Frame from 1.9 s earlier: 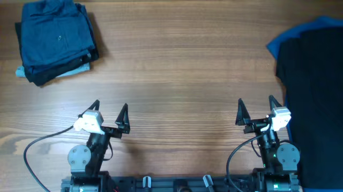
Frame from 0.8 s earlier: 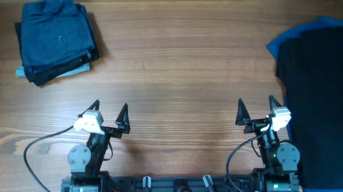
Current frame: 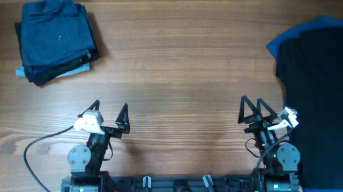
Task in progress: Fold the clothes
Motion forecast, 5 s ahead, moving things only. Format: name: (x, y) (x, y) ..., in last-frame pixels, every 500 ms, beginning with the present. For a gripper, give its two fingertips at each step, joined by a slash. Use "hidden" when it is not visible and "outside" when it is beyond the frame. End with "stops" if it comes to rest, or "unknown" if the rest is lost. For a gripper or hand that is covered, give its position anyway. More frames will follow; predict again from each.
robot's right gripper: (244, 98)/(258, 100) (262, 75)/(284, 76) (270, 29)/(299, 36) (273, 47)/(295, 52) (275, 50)/(296, 54) (274, 51)/(295, 55) (283, 54)/(286, 55) (288, 45)/(289, 45) (285, 44)/(287, 44) (284, 43)/(285, 43) (278, 40)/(285, 42)

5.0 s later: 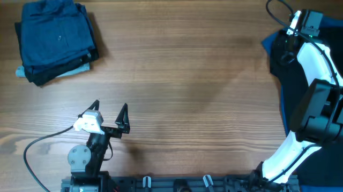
black t-shirt: (312, 103) (312, 103) (312, 103) (312, 103) (290, 92) (260, 85) (226, 88) (199, 90) (201, 90) stops
robot's left gripper: (98, 101)/(124, 104) (98, 101)/(124, 104) (98, 101)/(124, 104) (98, 101)/(124, 104) (98, 101)/(124, 104) (98, 101)/(124, 104) (98, 101)/(124, 104) (99, 101)/(125, 104) (113, 104)/(130, 106) (115, 98)/(136, 89) (96, 110)/(112, 93)
robot's right gripper: (278, 40)/(285, 42) (275, 50)/(283, 52) (273, 54)/(280, 56) (276, 53)/(276, 53) (275, 22)/(276, 22) (172, 40)/(173, 39) (145, 70)/(159, 67) (211, 81)/(240, 88) (234, 98)/(261, 119) (238, 104)/(260, 129) (241, 111)/(259, 135)

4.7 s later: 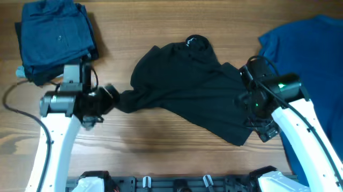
black t-shirt: (203, 90) (203, 90) (203, 90) (203, 90) (203, 90) (203, 90) (203, 90) (203, 90) (202, 91) (185, 87) (181, 80)
robot's left gripper: (99, 117)/(120, 99) (102, 111)/(117, 96) (109, 110)/(120, 98) (119, 105)/(125, 100) (120, 104)/(125, 100) (120, 104)/(125, 100) (121, 104)/(125, 100) (121, 104)/(125, 100) (123, 104)/(123, 104) (112, 89)/(112, 89) (78, 62)/(78, 62)
robot's right gripper: (243, 108)/(261, 133) (239, 114)/(258, 137) (238, 115)/(258, 138) (239, 119)/(259, 141) (228, 134)/(242, 158) (232, 131)/(245, 154) (230, 130)/(243, 152) (226, 125)/(237, 146) (231, 135)/(231, 135) (242, 88)/(242, 88) (278, 47)/(278, 47)

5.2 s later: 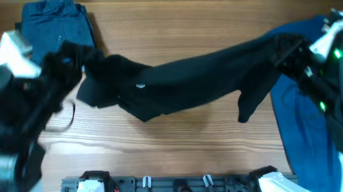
black t-shirt: (183, 77) (183, 56) (180, 45) (172, 68) (171, 68) (170, 68) (170, 68) (175, 72) (179, 76) (180, 77) (181, 78)
robot's left gripper: (76, 47)/(76, 47) outside (100, 41)/(100, 41) (99, 72)/(126, 59) (106, 66)/(128, 56) (107, 70)/(131, 60) (107, 71)/(131, 61) (107, 72)/(130, 62) (107, 73)/(129, 64) (100, 74)/(124, 64) (90, 103)/(117, 85)
robot's right gripper: (277, 35)/(277, 35) outside (245, 39)/(245, 39) (231, 57)/(251, 64) (231, 62)/(248, 68) (223, 99)/(235, 104) (224, 98)/(230, 102) (245, 109)/(245, 109) (250, 135)/(250, 136) (236, 105)/(259, 120) (236, 82)/(259, 96)

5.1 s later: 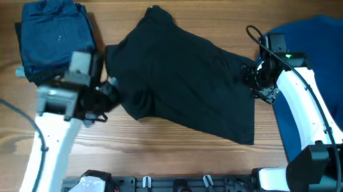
black t-shirt: (182, 78) (182, 78) (182, 78) (182, 78) (177, 82) (169, 89) (167, 90) (167, 90) (167, 90) (171, 87) (175, 85)
robot's left gripper: (97, 112)/(121, 95) (108, 108)/(125, 97) (113, 107)/(129, 97) (120, 102)/(124, 99) (111, 116)/(111, 116) (93, 135)/(96, 132) (84, 103)/(100, 88) (113, 83)/(131, 72) (113, 84)/(134, 71) (113, 84)/(134, 72) (113, 81)/(135, 70)
robot's right gripper: (236, 81)/(259, 95) (232, 82)/(256, 95) (232, 82)/(256, 95) (232, 83)/(256, 95) (232, 82)/(256, 94) (232, 78)/(256, 90) (238, 62)/(240, 64) (233, 69)/(233, 69) (235, 65)/(235, 65) (246, 56)/(246, 56) (247, 42)/(261, 50)

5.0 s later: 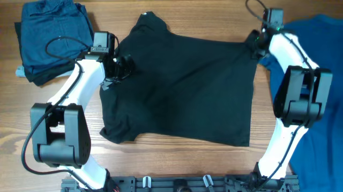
robot's left gripper: (113, 81)/(135, 70) (113, 76)/(135, 66) (93, 94)/(118, 76) (90, 144)/(112, 120) (111, 156)/(125, 132) (115, 151)/(125, 135) (118, 150)/(125, 138) (122, 142)/(125, 138) (123, 141)/(124, 140) (123, 142)/(124, 141) (123, 143)/(123, 143)
robot's right gripper: (247, 42)/(261, 50) (257, 28)/(281, 44) (264, 58)/(290, 79) (254, 112)/(277, 135) (249, 117)/(269, 141) (244, 128)/(263, 151) (243, 127)/(262, 150) (239, 135)/(255, 158) (233, 141)/(247, 162) (232, 137)/(242, 154) (238, 144)/(238, 144)

